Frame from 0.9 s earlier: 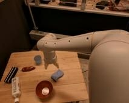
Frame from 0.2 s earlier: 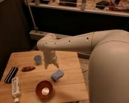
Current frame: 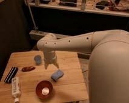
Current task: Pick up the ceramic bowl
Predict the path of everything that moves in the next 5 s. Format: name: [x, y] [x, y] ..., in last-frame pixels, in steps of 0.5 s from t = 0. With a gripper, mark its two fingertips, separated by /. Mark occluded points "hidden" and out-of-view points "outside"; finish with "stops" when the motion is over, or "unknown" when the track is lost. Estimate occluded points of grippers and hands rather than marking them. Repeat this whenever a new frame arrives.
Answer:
robot's right gripper: [45, 67]/[58, 66] [45, 67]/[58, 66] [45, 67]/[58, 66] [45, 67]/[58, 66] [42, 71]/[55, 64] [41, 78]/[53, 70] [42, 83]/[53, 74] [44, 83]/[54, 74] [43, 83]/[53, 74] [44, 83]/[52, 74] [44, 85]/[52, 75]

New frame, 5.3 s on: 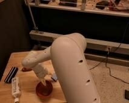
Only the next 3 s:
reddish-brown ceramic bowl: [44, 90] [44, 90] [43, 87] [42, 85] [40, 83] [36, 77] [36, 73]
robot's right gripper: [44, 85]/[52, 75] [43, 85]/[52, 76] [46, 83]/[51, 78] [48, 80]/[49, 80] [45, 76]/[46, 75] [42, 71]/[43, 70] [44, 68]/[44, 68]

